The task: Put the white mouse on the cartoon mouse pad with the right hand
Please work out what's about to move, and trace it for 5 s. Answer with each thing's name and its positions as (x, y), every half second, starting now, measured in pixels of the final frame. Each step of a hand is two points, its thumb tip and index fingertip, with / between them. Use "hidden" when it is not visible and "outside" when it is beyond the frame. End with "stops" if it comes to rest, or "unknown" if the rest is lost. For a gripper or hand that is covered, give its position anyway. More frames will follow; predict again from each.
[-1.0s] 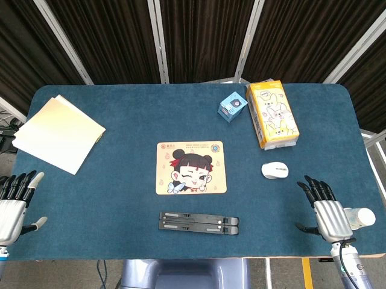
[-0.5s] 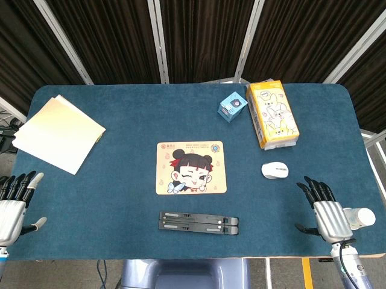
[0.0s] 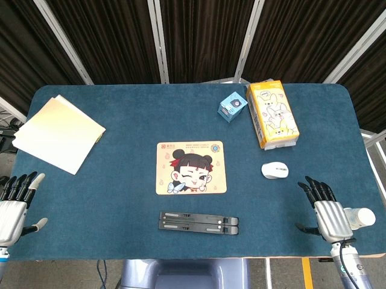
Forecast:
white computer mouse: (275, 170) (275, 170) (275, 170) (275, 170) (275, 171) (265, 170) (235, 165) (205, 163) (186, 172) (181, 180) (184, 175)
right robot hand: (296, 225)/(298, 182) (289, 213)/(290, 178) (282, 200)/(283, 169) (273, 189)/(275, 161) (269, 184)/(271, 160) (260, 182)/(261, 160) (233, 177)/(229, 154) (206, 174)/(196, 155) (189, 182)/(175, 169) (185, 189)/(168, 180) (186, 186)/(169, 179)

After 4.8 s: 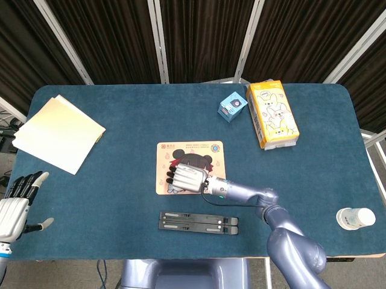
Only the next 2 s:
white computer mouse: (182, 179) (188, 169) (192, 164) stops
right robot hand: (185, 188)/(167, 181) (188, 183)/(171, 176) (183, 179)/(171, 165) (182, 177)/(171, 164) (189, 184)/(175, 168)

